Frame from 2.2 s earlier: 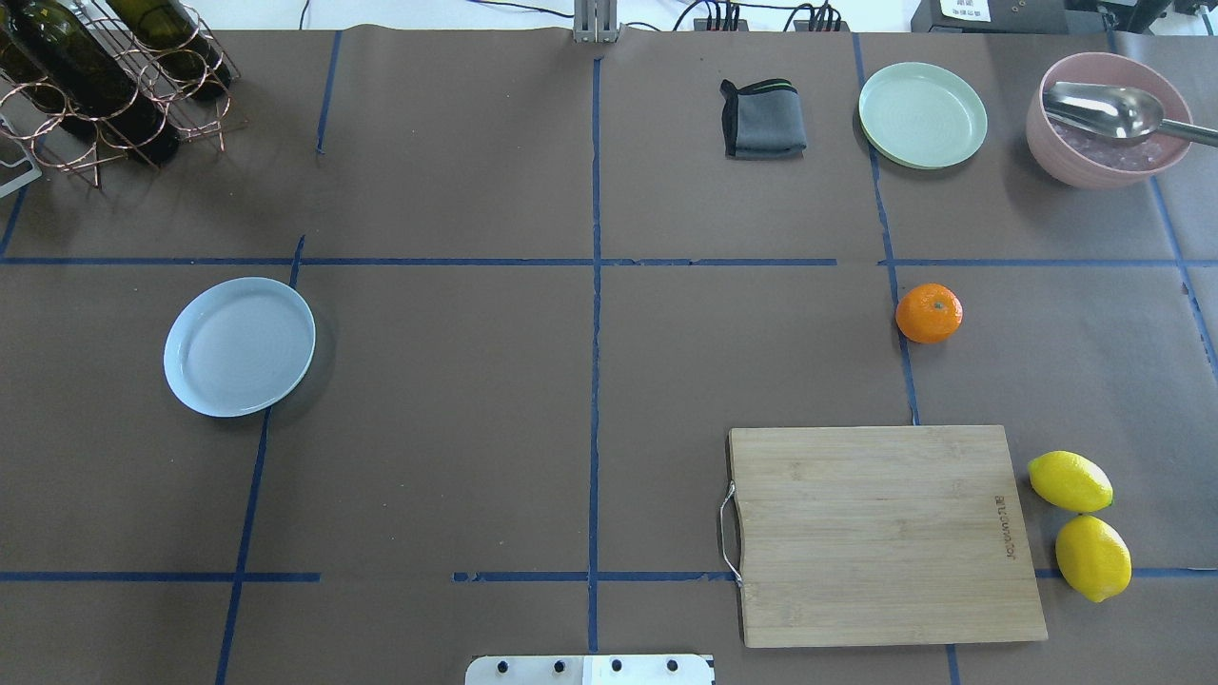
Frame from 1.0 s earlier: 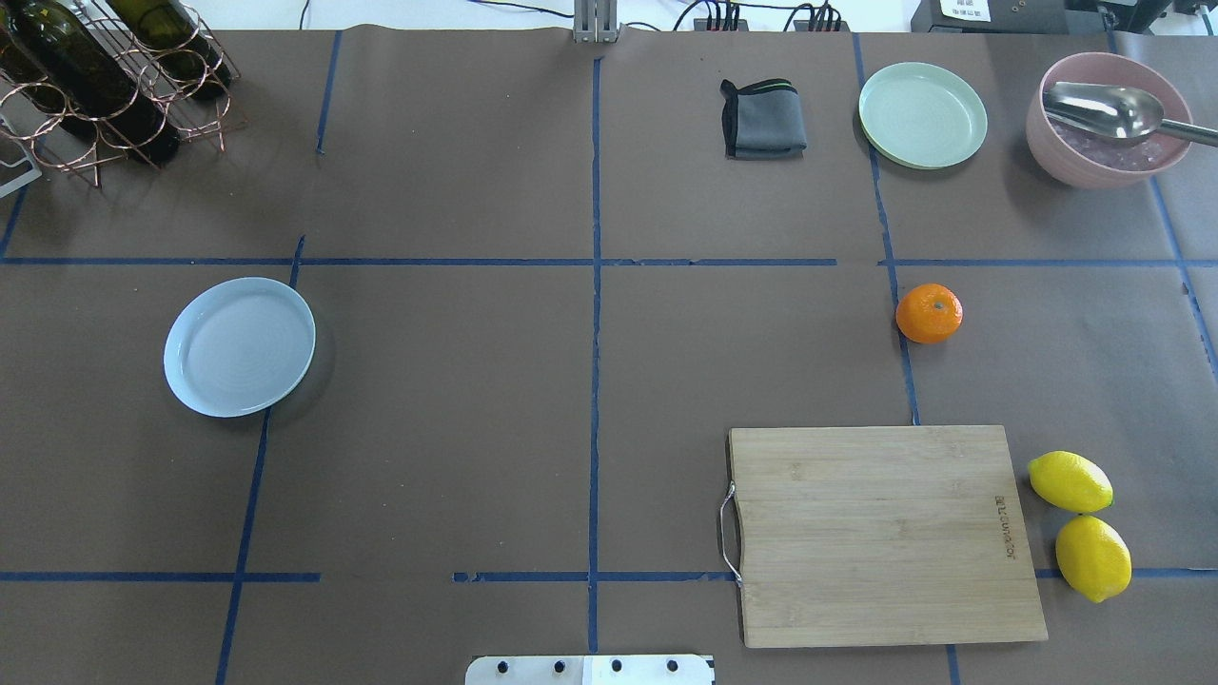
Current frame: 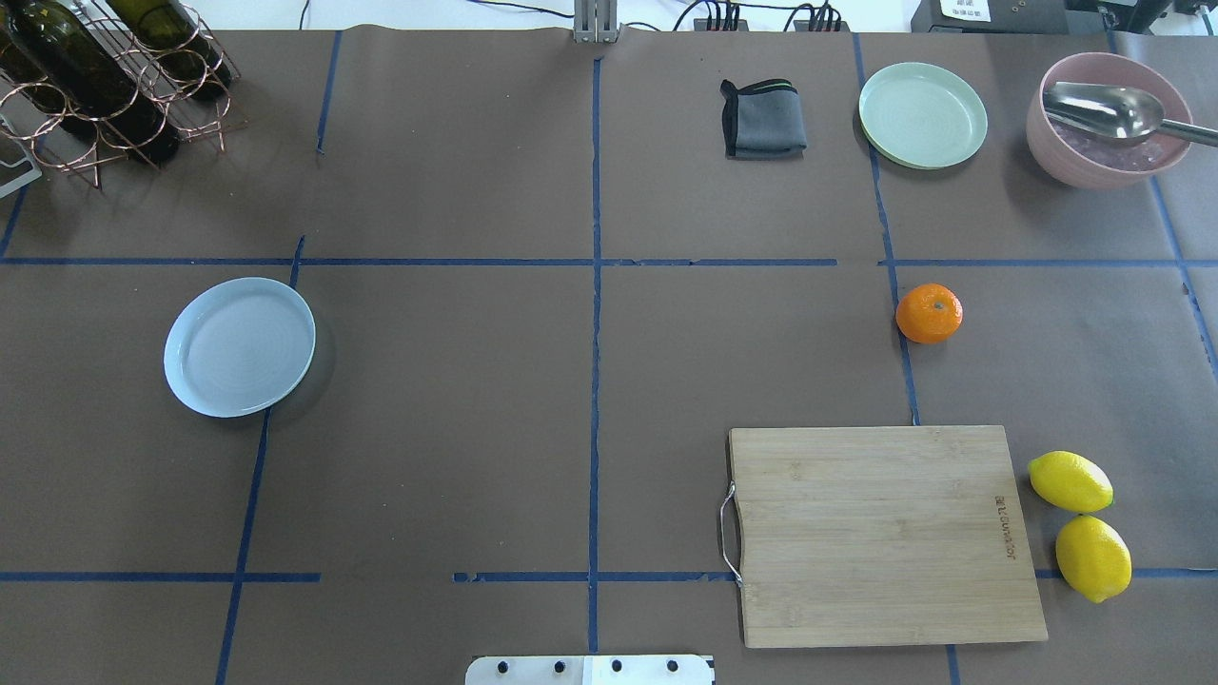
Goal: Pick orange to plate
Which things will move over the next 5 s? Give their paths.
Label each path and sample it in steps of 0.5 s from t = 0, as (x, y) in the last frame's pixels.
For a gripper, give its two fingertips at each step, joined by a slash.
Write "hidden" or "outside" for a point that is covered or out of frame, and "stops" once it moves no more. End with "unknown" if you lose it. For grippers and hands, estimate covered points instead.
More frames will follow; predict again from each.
light blue plate: (240, 346) (240, 346) (241, 346) (264, 337) (287, 328) (316, 319) (487, 297) (559, 296) (580, 307) (598, 316) (598, 316)
left gripper: outside outside (190, 325)/(190, 333) (207, 321)/(207, 329) (225, 318)/(225, 325) (250, 313)/(250, 321) (431, 291)/(431, 298) (507, 288)/(507, 296) (531, 294)/(531, 303) (523, 286)/(523, 298) outside

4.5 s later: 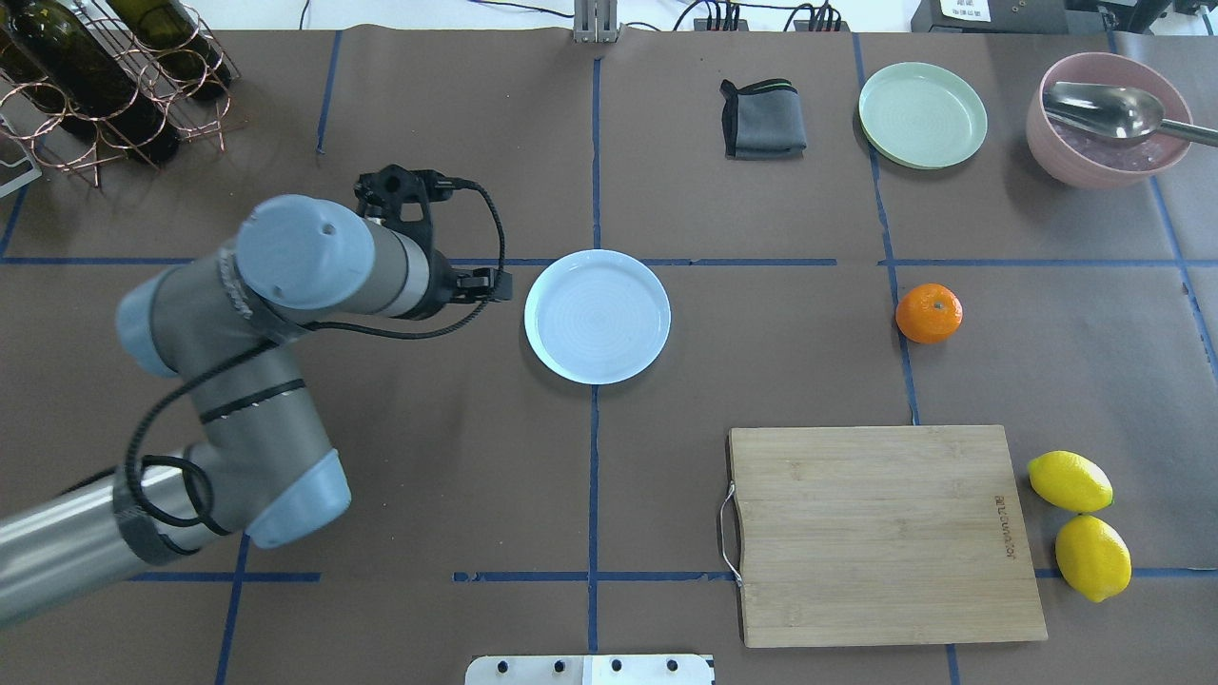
orange: (929, 312) (929, 312) (929, 312) (929, 312) (929, 312) (929, 312) (929, 312) (929, 312) (900, 299) (790, 284) (700, 287)
right gripper: outside outside outside (1082, 197)/(1089, 212) (968, 233)/(974, 253) (898, 269)/(906, 290) (889, 292)/(899, 311) (891, 302)/(902, 324) (864, 292)/(875, 316) (753, 270)/(765, 296) (660, 269)/(674, 295)

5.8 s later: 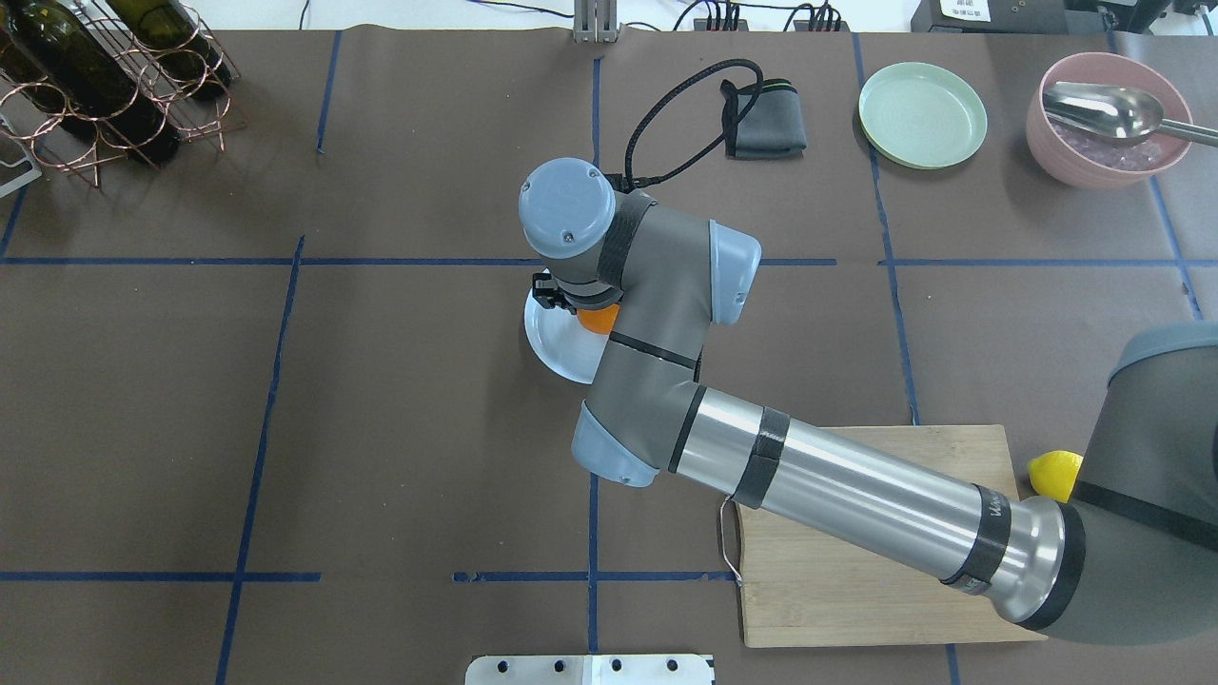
right gripper: (552, 284)/(565, 310) (546, 261)/(556, 289) (554, 201)/(555, 230) (742, 145)/(742, 174) (1034, 111)/(1035, 134) (1165, 150)/(1172, 162) outside outside outside outside outside

